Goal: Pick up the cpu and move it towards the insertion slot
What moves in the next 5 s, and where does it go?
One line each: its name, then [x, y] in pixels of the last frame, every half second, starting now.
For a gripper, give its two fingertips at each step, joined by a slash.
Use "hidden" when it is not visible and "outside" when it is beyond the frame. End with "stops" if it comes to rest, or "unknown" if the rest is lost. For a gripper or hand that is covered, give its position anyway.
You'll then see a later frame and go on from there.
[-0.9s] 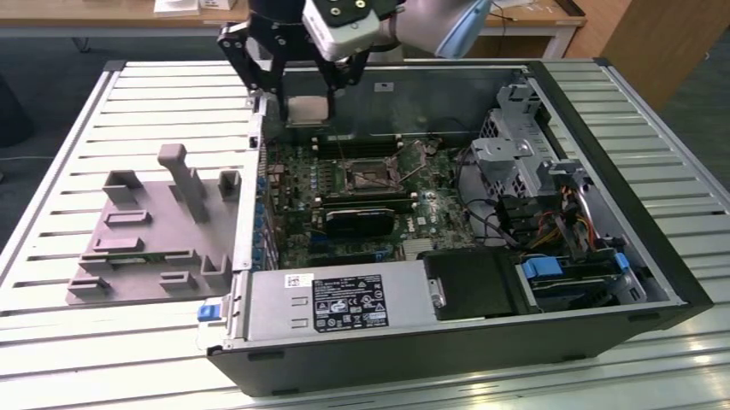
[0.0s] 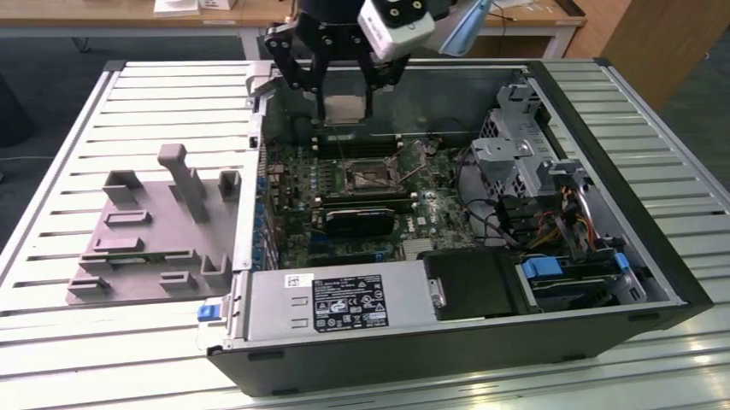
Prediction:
silver square CPU: [344, 109] [358, 109] [370, 109] [371, 106] [373, 104] [374, 102] [375, 99] [375, 95] [376, 92] stops
robot gripper: [322, 117]/[368, 115] [336, 117]/[382, 115] [347, 117]/[394, 115] [349, 114]/[395, 112] [351, 112]/[395, 110] [353, 110]/[396, 107] [354, 107]/[397, 105] [355, 104]/[396, 102] [356, 101]/[397, 99] [357, 97]/[398, 95] [358, 95]/[399, 93]

